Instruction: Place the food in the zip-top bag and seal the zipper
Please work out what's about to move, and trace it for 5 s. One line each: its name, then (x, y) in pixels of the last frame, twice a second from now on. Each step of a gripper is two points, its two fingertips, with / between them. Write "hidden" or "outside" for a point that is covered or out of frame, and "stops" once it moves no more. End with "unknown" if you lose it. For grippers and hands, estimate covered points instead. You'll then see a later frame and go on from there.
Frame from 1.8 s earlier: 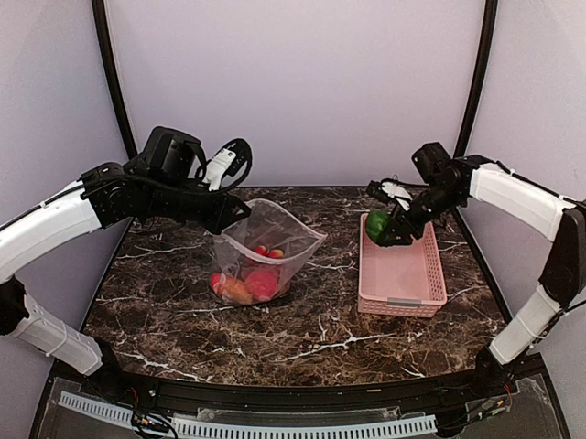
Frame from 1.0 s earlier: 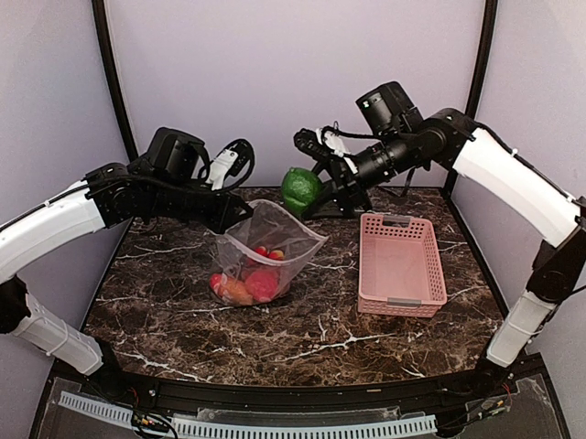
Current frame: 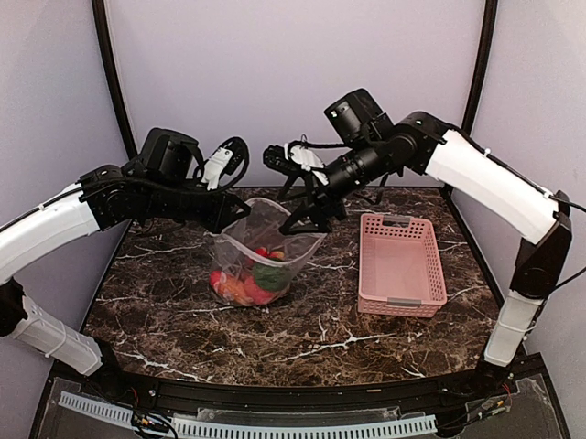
green vegetable: (271, 275) (269, 278) (269, 272) (284, 264) (286, 255) (286, 253) (286, 253) (292, 251) (297, 252) stops
clear zip-top bag: (261, 253) (255, 259) (252, 260) (262, 259) (268, 260) (268, 261) (268, 259) (274, 254) (279, 253) stops
round red fruit: (261, 288) (260, 289) (259, 287) (271, 286) (278, 286) (278, 286) (278, 286) (281, 280) (284, 282) stops
oblong orange-red fruit: (230, 287) (230, 287) (229, 285) (240, 294) (245, 297) stops
bunch of small red fruits: (265, 262) (263, 263) (259, 265) (270, 271) (276, 273) stops
dark purple eggplant: (240, 297) (240, 297) (238, 296) (241, 305) stops
robot's left gripper: (248, 211)/(248, 211) (248, 210)/(248, 210) (243, 208)/(243, 208) (185, 201)/(208, 213) (208, 232)/(224, 250) (229, 230)/(239, 242) (231, 230)/(231, 231) (234, 216)/(234, 216) (244, 216)/(244, 216) (241, 221)/(242, 221) (237, 224)/(237, 224)
robot's right gripper: (281, 233)/(279, 201) (275, 276)/(267, 244) (264, 272)/(263, 260) (276, 245)/(276, 244) (285, 240)/(284, 239) (285, 239)/(285, 238) (286, 238)/(285, 236) (293, 230)/(294, 218) (266, 197)/(266, 170) (238, 227)/(237, 209) (236, 222)/(235, 211)

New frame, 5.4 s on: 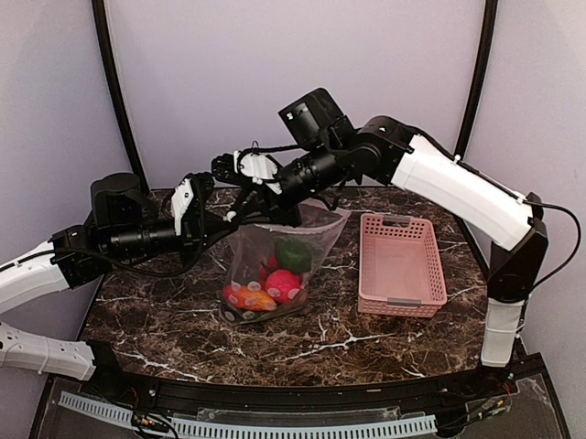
green vegetable: (293, 255) (292, 259) (290, 264) (290, 258) (294, 255) (298, 255) (299, 256) (302, 248) (319, 209) (319, 242) (323, 289)
clear zip-top bag: (277, 259) (277, 261) (276, 265) (276, 267) (275, 265) (278, 264) (279, 264) (283, 255) (298, 213) (299, 243) (300, 281)
round red fruit: (283, 286) (279, 289) (275, 293) (275, 288) (281, 286) (283, 285) (284, 286) (287, 276) (299, 232) (298, 254) (296, 284)
oblong orange-red fruit: (249, 298) (246, 298) (243, 301) (244, 298) (250, 299) (252, 297) (253, 297) (257, 287) (272, 241) (272, 248) (271, 265)
bunch of small red fruits: (278, 273) (277, 274) (277, 278) (278, 275) (282, 273) (286, 273) (287, 274) (292, 268) (310, 238) (293, 235) (308, 252)
dark purple eggplant: (243, 312) (242, 311) (241, 312) (242, 310) (247, 312) (249, 310) (250, 310) (255, 300) (272, 258) (274, 252) (274, 241)
robot's left gripper: (237, 226)/(237, 226) (233, 225)/(233, 226) (226, 231)/(226, 231) (225, 228)/(225, 228) (225, 228)/(225, 228) (225, 227)/(225, 227) (225, 227)/(225, 227) (229, 226)/(229, 226) (250, 169)/(250, 169) (247, 223)/(248, 225) (207, 210)/(220, 230)
robot's right gripper: (234, 223)/(233, 213) (232, 219)/(232, 216) (245, 225)/(245, 221) (277, 219)/(277, 216) (322, 216)/(322, 213) (346, 216)/(346, 214) (351, 219)/(351, 216) (357, 220)/(357, 217) (361, 168)/(362, 165) (355, 226)/(356, 215) (375, 225)/(376, 195)

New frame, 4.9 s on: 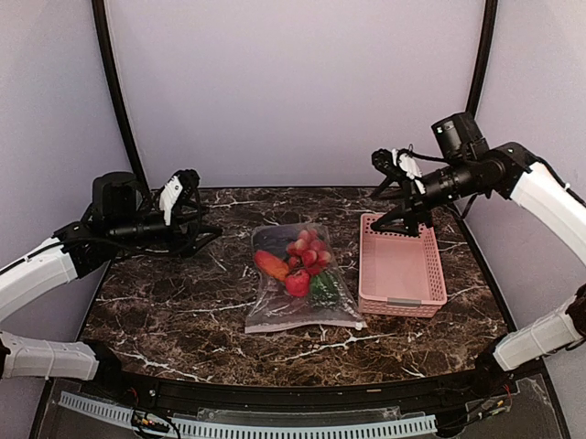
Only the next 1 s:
green vegetable: (323, 288) (324, 294) (324, 300)
round red fruit: (297, 283) (294, 290) (292, 296)
robot's left gripper: (209, 212)/(221, 231) (178, 167)/(211, 181) (170, 196)/(204, 205)
robot's right gripper: (373, 227)/(373, 198) (418, 175)/(445, 162) (426, 171)/(457, 164)

